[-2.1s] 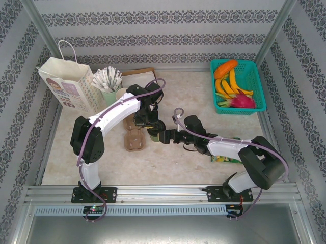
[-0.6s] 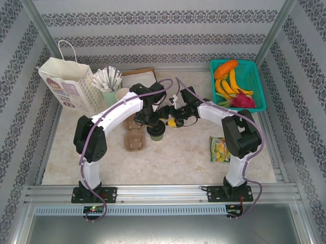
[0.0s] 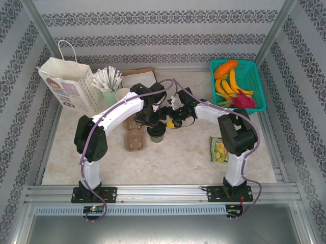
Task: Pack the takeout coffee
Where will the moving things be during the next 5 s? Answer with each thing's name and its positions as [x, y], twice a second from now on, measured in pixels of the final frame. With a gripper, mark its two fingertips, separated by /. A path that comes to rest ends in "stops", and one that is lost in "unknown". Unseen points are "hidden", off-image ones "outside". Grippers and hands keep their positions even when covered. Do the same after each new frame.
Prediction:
robot's left gripper: [150, 126]/[151, 127] [150, 127]/[150, 127] [150, 126]/[151, 127] [149, 126]/[152, 126] [149, 126]/[153, 127] [139, 121]/[148, 120] [146, 128]/[150, 125] [149, 128]/[150, 128] [149, 127]/[150, 126] [136, 126]/[146, 121] [131, 133]/[147, 126]
robot's right gripper: [155, 120]/[165, 126] [155, 120]/[165, 125] [164, 118]/[175, 122] [161, 124]/[172, 127] [159, 126]/[170, 130] [159, 126]/[169, 129] [159, 126]/[168, 129] [159, 126]/[167, 128] [160, 125]/[166, 127] [160, 125]/[166, 126] [160, 122]/[167, 123]

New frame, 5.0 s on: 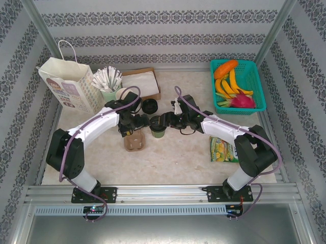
green coffee cup with black lid: [158, 128] [158, 127] [158, 127] [159, 126] [162, 119] [169, 102] [167, 90] [167, 87] stops
brown cardboard cup carrier: [134, 132] [134, 132] [134, 132] [134, 132] [134, 132] [134, 132] [134, 132] [134, 132] [137, 131] [141, 130] [147, 127]
robot's left gripper: [131, 133]/[147, 126] [130, 133]/[146, 126] [127, 133]/[144, 126] [128, 133]/[144, 127] [126, 132]/[143, 125] [115, 131]/[132, 123] [110, 136]/[127, 127] [112, 136]/[129, 127] [113, 139]/[130, 130] [125, 143]/[141, 137] [152, 139]/[168, 139]
robot's right gripper: [160, 122]/[167, 123] [158, 121]/[172, 122] [154, 121]/[168, 120] [151, 124]/[167, 122] [155, 122]/[168, 120] [165, 98]/[178, 100] [162, 83]/[174, 86] [162, 82]/[176, 86] [162, 80]/[177, 83] [170, 82]/[187, 85] [178, 99]/[195, 101]

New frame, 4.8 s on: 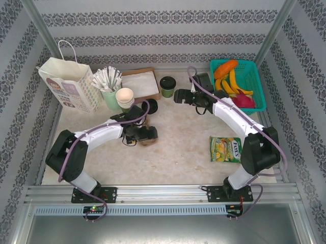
brown cardboard cup carrier: [144, 129] [152, 124] [152, 124] [152, 124] [152, 124] [152, 124] [152, 124] [152, 124] [155, 126] [171, 129] [183, 129]
white printed paper bag: [72, 85] [72, 85] [72, 85] [72, 85] [72, 85] [74, 86] [76, 92] [76, 108] [102, 118] [121, 119] [131, 120]
robot's left gripper: [138, 140]/[154, 137] [154, 138]/[171, 141] [104, 108]/[123, 102] [71, 90]/[85, 78] [67, 82]/[75, 73] [71, 83]/[72, 82] [63, 95]/[64, 95] [63, 119]/[63, 119] [83, 129]/[83, 129] [98, 129]/[98, 129] [114, 128]/[115, 128]
robot's right gripper: [177, 97]/[194, 99] [175, 97]/[192, 100] [184, 98]/[202, 103] [191, 100]/[208, 105] [188, 103]/[205, 107] [187, 105]/[204, 109] [181, 111]/[198, 114] [167, 128]/[181, 130] [170, 130]/[174, 130] [191, 127]/[193, 127] [204, 128]/[207, 127]

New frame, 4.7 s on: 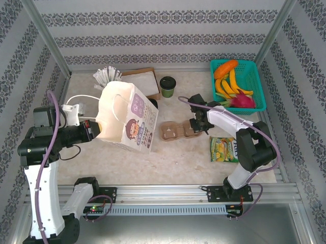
brown cardboard cup carrier: [181, 130] [185, 129] [189, 129] [191, 129] [191, 130] [191, 130] [191, 130] [192, 131] [192, 131] [193, 131] [195, 127]
white printed paper bag: [127, 117] [133, 122] [140, 127] [144, 130] [139, 127] [123, 124] [133, 125] [148, 140] [152, 147] [154, 150] [153, 149]
robot's left gripper: [101, 127]/[102, 127] [120, 128]/[121, 128] [121, 121]/[121, 122] [127, 124]/[127, 124] [125, 116]/[131, 121] [115, 112]/[130, 123] [125, 116]/[125, 116] [138, 120]/[141, 122] [134, 115]/[140, 120] [134, 119]/[141, 130] [135, 126]/[141, 134]
robot's right gripper: [199, 129]/[201, 128] [206, 128]/[208, 127] [209, 124]/[212, 123] [202, 121]/[212, 117] [188, 131]/[198, 128] [186, 133]/[196, 130] [187, 132]/[194, 130] [190, 134]/[196, 131] [190, 134]/[196, 131] [191, 132]/[197, 130] [196, 128]/[200, 127]

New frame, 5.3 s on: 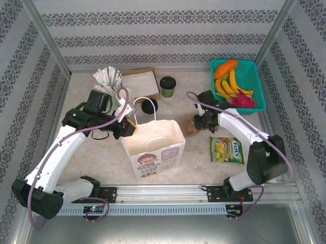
brown cardboard cup carrier: [199, 124] [210, 104] [183, 98] [168, 103] [161, 106] [157, 110] [155, 119] [153, 124] [151, 127] [150, 130] [150, 131]
white printed paper bag: [153, 148] [150, 142] [152, 140] [151, 139] [151, 138] [151, 137] [151, 133] [151, 131] stops
robot's left gripper: [136, 128]/[138, 130] [134, 127]/[134, 127] [135, 124]/[136, 124] [135, 122]/[136, 122] [135, 121]/[135, 122] [135, 121]/[135, 121] [134, 119]/[134, 119] [133, 116]/[134, 116] [134, 115]/[135, 115] [135, 115]/[137, 116] [122, 120]/[133, 131]
robot's right gripper: [199, 125]/[203, 124] [207, 105]/[212, 105] [176, 100]/[180, 101] [160, 107]/[163, 108] [156, 108]/[159, 109] [154, 114]/[159, 115] [156, 122]/[161, 121] [156, 128]/[162, 126] [155, 131]/[160, 128] [154, 134]/[159, 132] [154, 134]/[159, 132]

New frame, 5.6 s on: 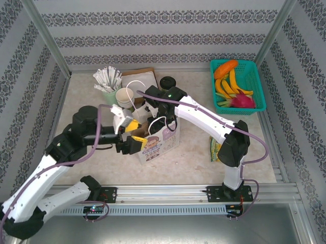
robot's left gripper: [142, 126]/[148, 141] [163, 141]/[163, 141] [165, 148]/[165, 150] [164, 154]/[163, 157] [169, 161]/[167, 164] [164, 149]/[159, 166] [145, 127]/[150, 151] [118, 127]/[136, 128] [127, 129]/[141, 127] [128, 126]/[130, 125] [126, 124]/[131, 124]
robot's right gripper: [154, 134]/[160, 132] [154, 134]/[159, 132] [150, 136]/[156, 135] [151, 137]/[158, 137] [152, 139]/[158, 140] [155, 138]/[161, 138] [157, 135]/[163, 134] [158, 134]/[164, 132] [158, 133]/[164, 132] [159, 135]/[165, 132] [152, 135]/[165, 128]

